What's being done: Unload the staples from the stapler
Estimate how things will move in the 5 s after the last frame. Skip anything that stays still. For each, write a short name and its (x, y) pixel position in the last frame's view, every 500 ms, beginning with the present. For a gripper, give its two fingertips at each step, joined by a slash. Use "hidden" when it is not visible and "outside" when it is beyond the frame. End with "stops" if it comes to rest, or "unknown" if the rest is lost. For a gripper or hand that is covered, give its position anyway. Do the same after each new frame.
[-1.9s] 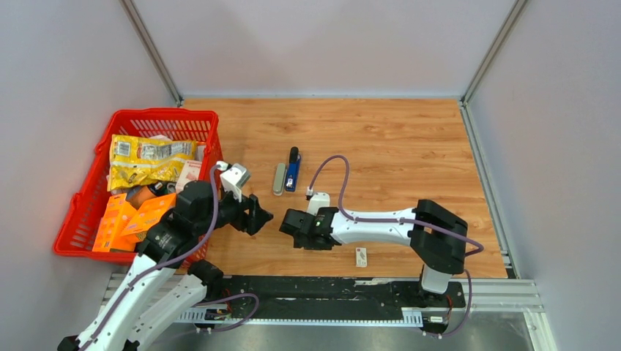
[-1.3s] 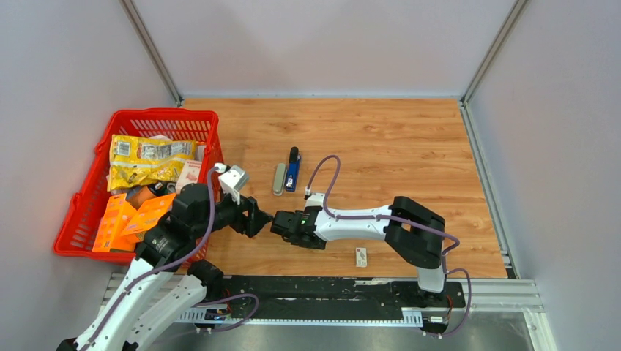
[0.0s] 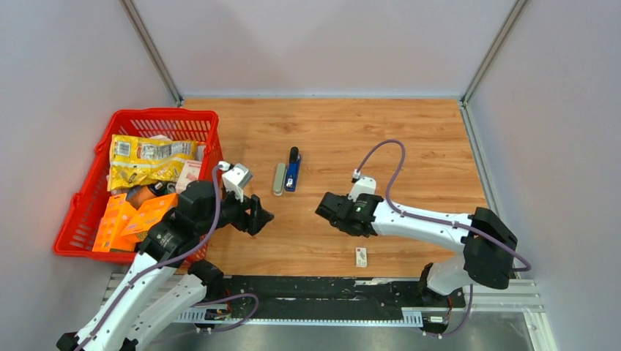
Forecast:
robot's left gripper: (257, 203)/(273, 215) (257, 203)/(274, 214) (257, 203)/(274, 214) (257, 203)/(274, 214) (257, 203)/(274, 214) (257, 203)/(274, 214) (257, 203)/(274, 214) (257, 203)/(274, 214) (257, 203)/(274, 214) (263, 206)/(280, 215) (275, 213)/(287, 220)
robot's right gripper: (347, 222)/(350, 222) (371, 221)/(373, 222) (372, 220)/(374, 220) (369, 221)/(371, 221) (370, 224)/(374, 224) (368, 222)/(376, 224) (374, 217)/(382, 220) (378, 221)/(383, 223) (376, 221)/(379, 222) (374, 225)/(376, 226) (371, 245)/(371, 245)

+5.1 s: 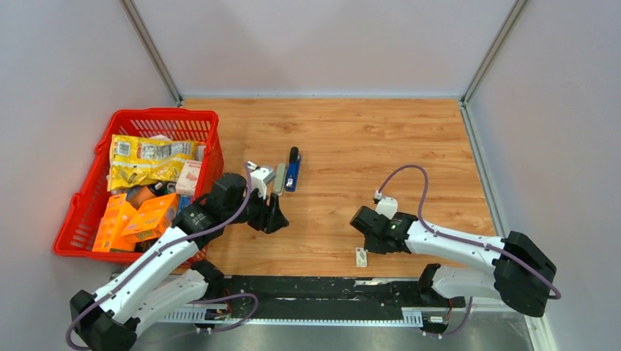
white staple box sleeve: (361, 257) (359, 258) (357, 259) (353, 259) (349, 260) (339, 258) (328, 256) (320, 253) (317, 247) stops
robot's left gripper: (277, 216)/(288, 222) (283, 226)/(290, 229) (283, 228)/(290, 231) (283, 229)/(290, 232) (284, 229)/(291, 232) (284, 229)/(291, 232) (284, 228)/(290, 232) (282, 228)/(288, 231) (279, 228)/(286, 230) (285, 238)/(289, 239) (296, 248)/(296, 248)
robot's right gripper: (371, 247)/(371, 247) (371, 254)/(371, 254) (366, 253)/(366, 253) (359, 257)/(359, 257) (356, 262)/(357, 262) (341, 258)/(341, 258) (340, 262)/(341, 262) (319, 260)/(319, 260) (325, 253)/(327, 253) (353, 233)/(361, 233) (377, 221)/(385, 223)

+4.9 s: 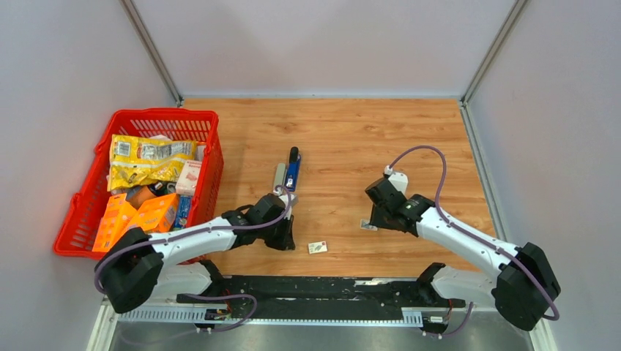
small tray of staples: (369, 225) (369, 225) (369, 225) (370, 226) (367, 232) (364, 238) (356, 242) (347, 246) (344, 249) (346, 253) (344, 254)
robot's left gripper: (294, 247)/(294, 247) (304, 247)/(304, 247) (305, 246)/(305, 246) (307, 246)/(307, 246) (309, 247)/(309, 247) (311, 246)/(311, 246) (314, 247)/(314, 247) (316, 248)/(316, 248) stops
robot's right gripper: (374, 220)/(382, 221) (378, 222)/(385, 223) (376, 225)/(381, 225) (377, 225)/(378, 225) (378, 223)/(378, 223) (373, 236)/(373, 236) (361, 243)/(361, 243) (350, 245)/(350, 245) (352, 246)/(352, 246) (354, 252)/(354, 252) (354, 254)/(354, 254)

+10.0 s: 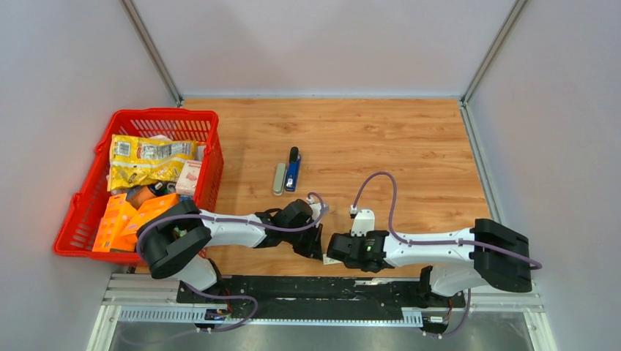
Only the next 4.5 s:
robot's left gripper: (323, 258)/(323, 258) (324, 258)/(324, 258) (324, 258)/(324, 258) (324, 258)/(324, 258) (324, 258)/(324, 258) (325, 258)/(325, 258) (325, 258)/(325, 258) (318, 253)/(318, 254) (301, 218)/(315, 227) (273, 198)/(295, 209)
robot's right gripper: (355, 256)/(355, 256) (350, 256)/(350, 256) (343, 255)/(346, 254) (352, 249)/(355, 249) (351, 250)/(351, 250) (343, 253)/(343, 253) (343, 253)/(343, 253) (348, 243)/(357, 243) (353, 219)/(383, 219) (354, 192)/(387, 190)

